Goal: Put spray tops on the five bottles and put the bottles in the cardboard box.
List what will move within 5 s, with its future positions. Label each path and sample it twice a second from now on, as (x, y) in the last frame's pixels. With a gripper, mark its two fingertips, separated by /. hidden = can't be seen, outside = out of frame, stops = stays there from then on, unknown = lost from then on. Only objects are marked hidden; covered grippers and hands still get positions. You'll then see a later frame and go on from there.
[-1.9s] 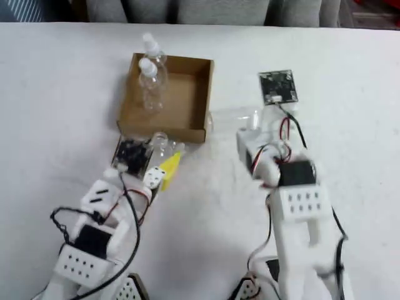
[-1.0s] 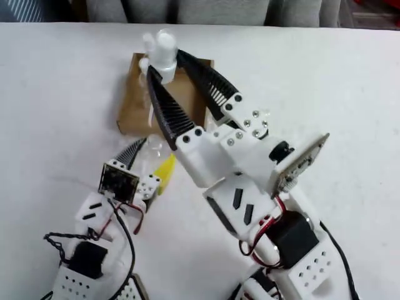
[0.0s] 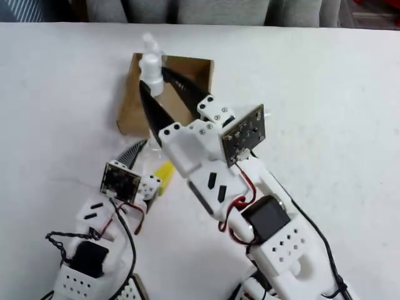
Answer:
white spray top: (152, 77) (153, 94) (150, 107) (146, 119) (132, 126) (109, 114) (145, 75) (164, 94) (170, 115) (153, 112) (127, 92)
clear plastic bottle: (153, 161) (153, 163) (151, 162) (149, 160) (144, 154) (133, 137) (162, 116) (178, 135) (188, 150) (174, 141) (147, 119)
left gripper: (148, 139)/(176, 156) (148, 139)/(174, 157) (145, 138)/(171, 154) (139, 137)/(169, 149) (126, 136)/(161, 139) (105, 124)/(144, 121) (141, 91)/(178, 94) (160, 110)/(196, 116) (167, 125)/(206, 133) (151, 118)/(190, 123) (123, 97)/(159, 97)
right gripper: (140, 80)/(162, 67) (142, 96)/(161, 85) (157, 115)/(172, 106) (180, 134)/(191, 128) (199, 152)/(205, 150) (170, 173)/(175, 170) (176, 172)/(181, 169) (178, 175)/(184, 169) (183, 175)/(191, 168) (186, 171)/(193, 166) (187, 164)/(192, 163)

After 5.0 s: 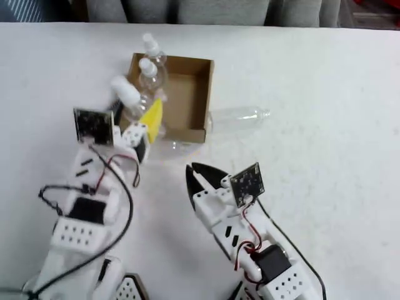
white spray top: (127, 92) (128, 79) (130, 70) (134, 75) (136, 80) (137, 83) (136, 84) (139, 85) (143, 86) stops
clear plastic bottle: (147, 119) (144, 105) (143, 95) (145, 100) (146, 105) (147, 107) (146, 107) (147, 109) stops
left gripper: (123, 97)/(159, 97) (125, 86)/(158, 86) (127, 79)/(157, 78) (129, 85)/(159, 84) (130, 89)/(160, 89) (131, 92)/(162, 92) (130, 92)/(161, 93) (127, 92)/(165, 95) (124, 97)/(167, 101) (120, 109)/(165, 116) (116, 126)/(164, 132)

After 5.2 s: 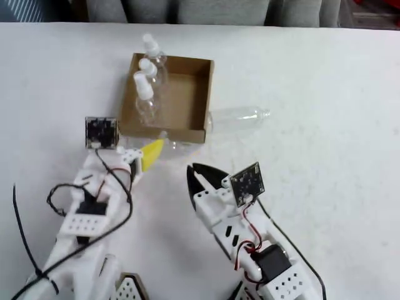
left gripper: (114, 134)/(164, 139) (80, 145)/(104, 141) (67, 157)/(81, 155) (63, 164)/(70, 163) (69, 164)/(76, 163) stops
right gripper: (188, 165)/(193, 163) (190, 164)/(195, 162) (181, 166)/(186, 164) (164, 161)/(168, 159) (135, 145)/(140, 142) (125, 136)/(129, 133) (126, 139)/(130, 136) (133, 148)/(137, 145) (130, 139)/(136, 136) (126, 133)/(131, 129) (128, 136)/(134, 132)

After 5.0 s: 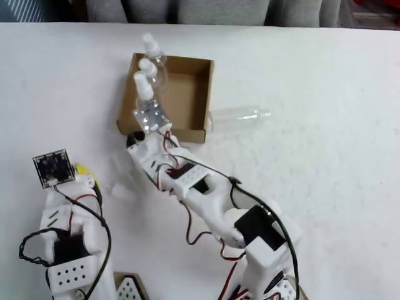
clear plastic bottle: hidden hidden hidden hidden hidden (160, 165) (162, 167) (175, 170) (192, 187) (210, 208) (226, 227)
white spray top: (123, 167) (122, 168) (118, 168) (115, 169) stops
right gripper: (128, 136)/(134, 132) (133, 138)/(140, 133) (132, 145)/(140, 140) (129, 144)/(136, 140) (124, 145)/(130, 141) (129, 161)/(136, 155) (119, 153)/(125, 149) (128, 166)/(135, 160) (160, 173)/(168, 168) (196, 180)/(205, 175) (228, 189)/(238, 185)

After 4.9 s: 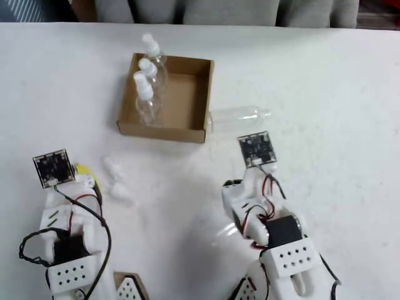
clear plastic bottle: (224, 225) (234, 238) (236, 237) (240, 234) (237, 231) (225, 230) (229, 229) (236, 236) (233, 232) (226, 224) (218, 226)
right gripper: (225, 185)/(235, 181) (241, 207)/(250, 202) (253, 213)/(262, 208) (266, 217)/(274, 213) (267, 217)/(274, 214) (249, 211)/(257, 207) (247, 209)/(255, 205) (266, 222)/(274, 218) (255, 217)/(264, 213) (230, 212)/(238, 208) (224, 196)/(234, 193)

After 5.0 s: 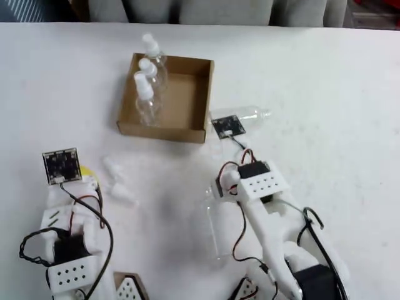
clear plastic bottle: (218, 226) (231, 224) (231, 225) (223, 230) (226, 229) (261, 208) hidden hidden hidden hidden hidden
right gripper: (224, 196)/(234, 193) (225, 205)/(238, 200) (214, 221)/(233, 214) (212, 224)/(234, 217) (212, 224)/(234, 216) (250, 203)/(273, 201) (287, 196)/(308, 201) (299, 197)/(320, 202) (307, 198)/(327, 201) (311, 199)/(332, 199) (314, 200)/(334, 197)

